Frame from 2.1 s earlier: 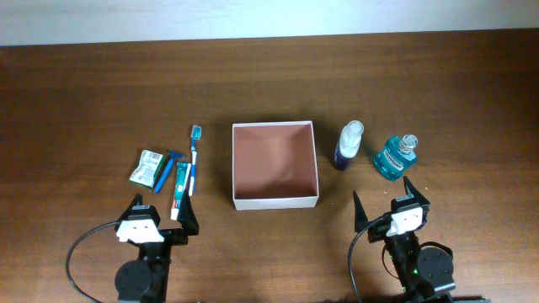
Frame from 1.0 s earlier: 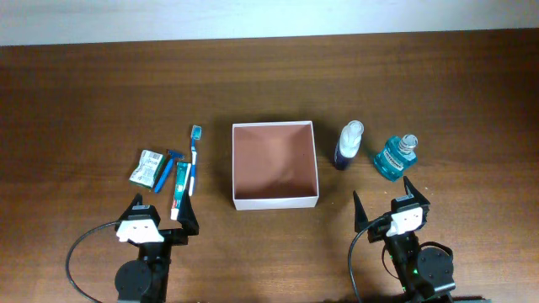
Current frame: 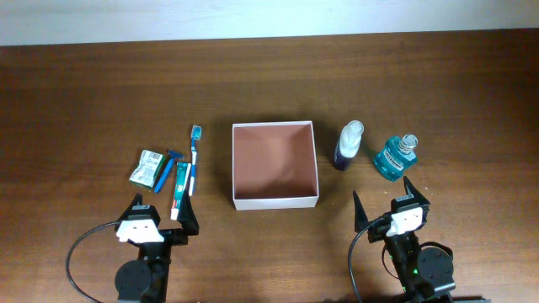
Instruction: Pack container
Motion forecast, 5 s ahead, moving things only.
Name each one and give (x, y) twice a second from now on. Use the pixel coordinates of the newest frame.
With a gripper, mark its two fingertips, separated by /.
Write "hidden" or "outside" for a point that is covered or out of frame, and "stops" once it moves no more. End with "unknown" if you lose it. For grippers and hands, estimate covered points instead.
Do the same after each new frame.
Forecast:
robot's right gripper: (356, 192)/(400, 180) (356, 192)/(400, 180) (356, 192)/(400, 180) (356, 192)/(400, 180) (356, 192)/(400, 180) (356, 192)/(400, 180) (356, 192)/(400, 180) (354, 193)/(397, 180) (320, 229)/(345, 200) (322, 247)/(339, 206) (337, 225)/(365, 183)

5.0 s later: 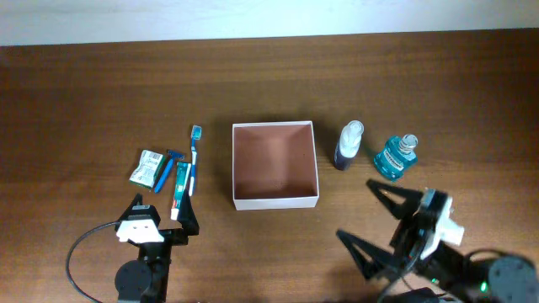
robot's right gripper: (337, 225)/(365, 183) (385, 149)/(441, 140) (368, 140)/(419, 133) (334, 134)/(380, 133) (323, 124)/(363, 124) (340, 118)/(373, 123) (340, 125)/(367, 129) (342, 128)/(365, 132) (339, 128)/(362, 131) (342, 129)/(357, 131) (344, 131)/(359, 133)

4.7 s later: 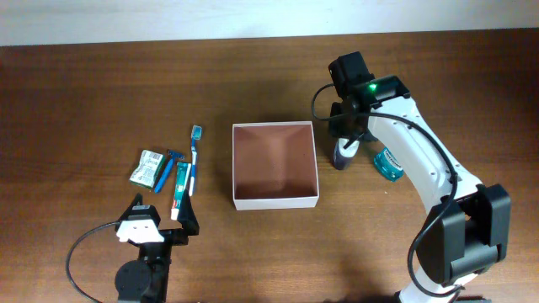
clear pump bottle with dark purple liquid: (347, 146) (349, 147) (354, 149) (333, 123) (311, 120) (295, 121) (294, 126) (298, 133) (301, 138) stops
robot's right gripper: (342, 129)/(356, 131) (347, 131)/(357, 132) (349, 125)/(358, 126) (321, 98)/(331, 97) (290, 94)/(300, 92) (284, 90)/(294, 88) (285, 98)/(295, 97) (294, 104)/(303, 103) (294, 110)/(303, 110) (291, 112)/(309, 112) (295, 122)/(314, 120)

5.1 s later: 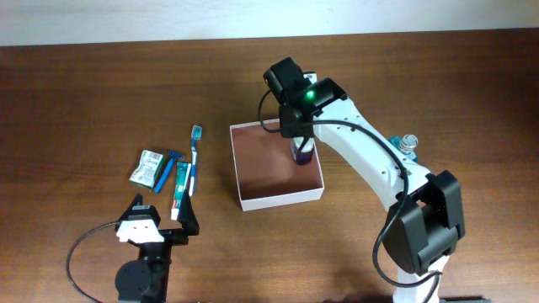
robot's right gripper: (296, 125)/(314, 123) (290, 125)/(311, 121) (298, 94)/(301, 93) (315, 161)/(315, 161) (305, 192)/(305, 192) (306, 183)/(306, 182) (304, 193)/(304, 193) (294, 183)/(294, 183) (299, 174)/(300, 174) (305, 165)/(305, 165) (304, 169)/(304, 169)

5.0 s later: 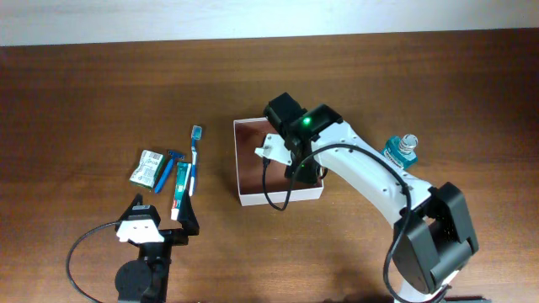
robot's right gripper: (304, 169)/(304, 169) (305, 166)/(305, 166) (303, 161)/(303, 161) (300, 155)/(300, 155) (300, 160)/(301, 160) (285, 176)/(285, 176) (260, 161)/(260, 161) (360, 120)/(394, 108) (402, 117)/(459, 117) (390, 128)/(434, 125) (397, 133)/(434, 131)

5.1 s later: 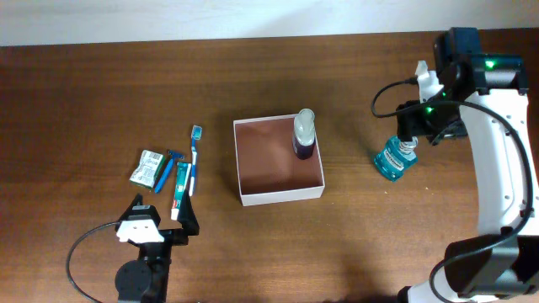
teal mouthwash bottle: (396, 157) (396, 157) (396, 157) (396, 157) (396, 157) (398, 155) (395, 157) (394, 157) (393, 158) (388, 156) (381, 148)
robot's right gripper: (398, 136)/(431, 134) (388, 143)/(413, 140) (390, 146)/(410, 143) (393, 147)/(410, 144) (397, 147)/(413, 146) (400, 147)/(407, 146) (393, 148)/(410, 146) (394, 146)/(404, 145) (394, 149)/(403, 147) (390, 142)/(398, 141) (384, 131)/(392, 132)

